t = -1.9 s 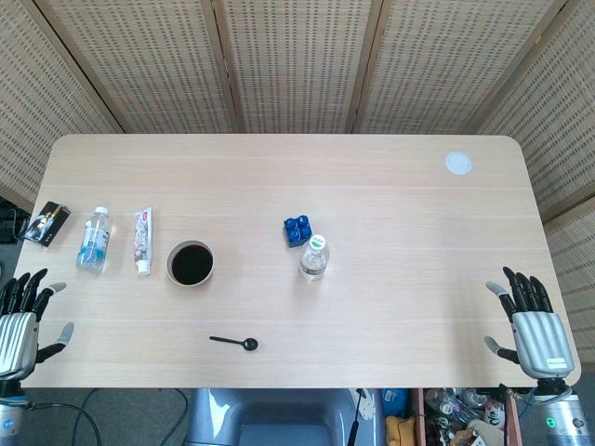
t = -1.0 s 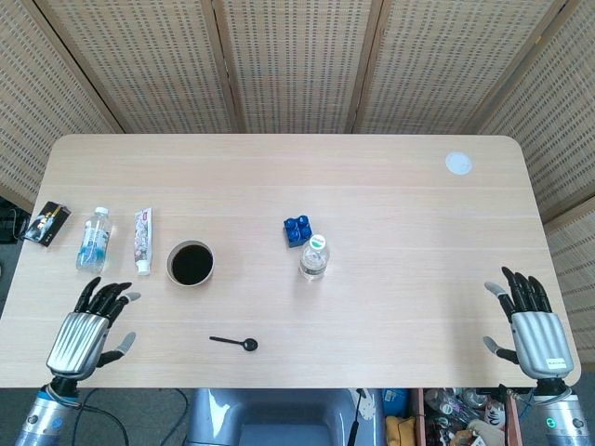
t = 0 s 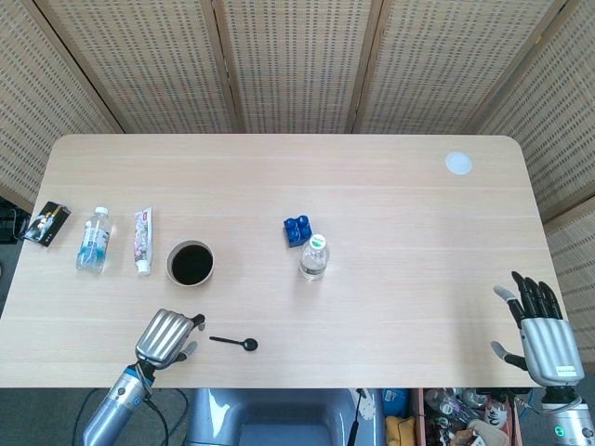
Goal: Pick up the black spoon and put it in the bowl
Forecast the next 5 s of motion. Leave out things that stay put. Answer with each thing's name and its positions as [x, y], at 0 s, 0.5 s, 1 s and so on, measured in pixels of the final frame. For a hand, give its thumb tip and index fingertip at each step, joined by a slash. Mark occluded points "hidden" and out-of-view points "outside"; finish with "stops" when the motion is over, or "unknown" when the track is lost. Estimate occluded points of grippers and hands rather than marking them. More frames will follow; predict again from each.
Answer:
black spoon: [235, 343] [235, 343] [235, 343] [235, 343] [235, 343] [235, 344] [229, 344] [225, 339] [211, 310] [186, 271] [174, 259]
left hand: [195, 343]/[203, 328] [199, 345]/[205, 331] [210, 344]/[216, 331] [215, 345]/[220, 333] [217, 343]/[221, 333] [217, 343]/[220, 334] [211, 341]/[215, 333] [205, 336]/[209, 327] [189, 306]/[193, 297] [165, 267]/[169, 257] [159, 256]/[164, 247]
right hand: [492, 343]/[495, 288] [496, 343]/[498, 288] [500, 344]/[504, 289] stops

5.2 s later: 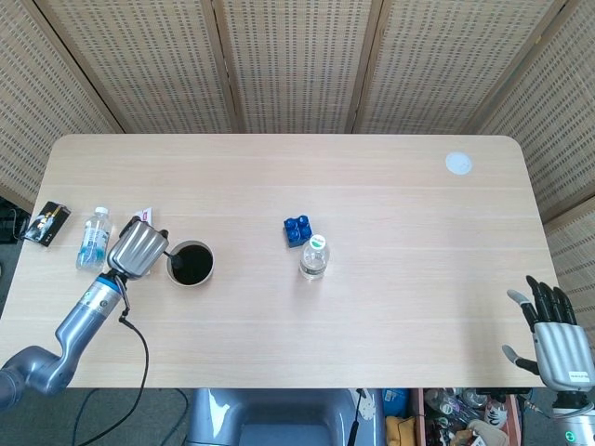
black spoon: [171, 257] [185, 259] [196, 254] [190, 252] [186, 254] [198, 251] [184, 251] [195, 255] [197, 251] [190, 256] [198, 257]
left hand: [158, 254]/[164, 245] [179, 254]/[186, 247] [193, 249]/[199, 242] [184, 246]/[191, 239] [180, 249]/[186, 242] [194, 245]/[201, 238] [178, 245]/[184, 238] [190, 251]/[196, 243] [193, 245]/[200, 238] [184, 252]/[191, 244] [194, 253]/[200, 246]
right hand: [503, 347]/[508, 292] [507, 348]/[513, 293] [513, 350]/[519, 295] stops

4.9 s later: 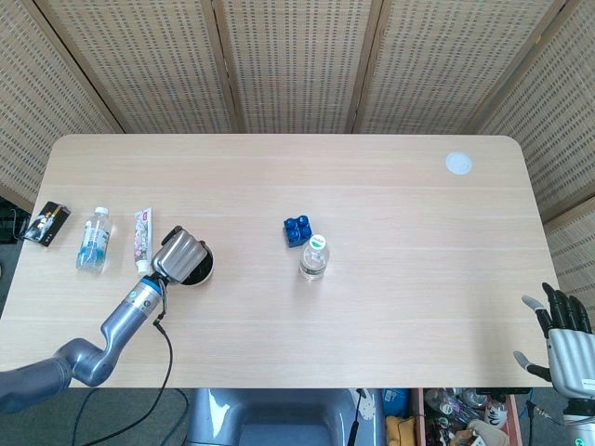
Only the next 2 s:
black spoon: [200, 258] [191, 252] stops
left hand: [196, 255]/[203, 247] [185, 247]/[192, 239] [182, 247]/[188, 239] [176, 249]/[186, 234] [148, 266]/[158, 227]

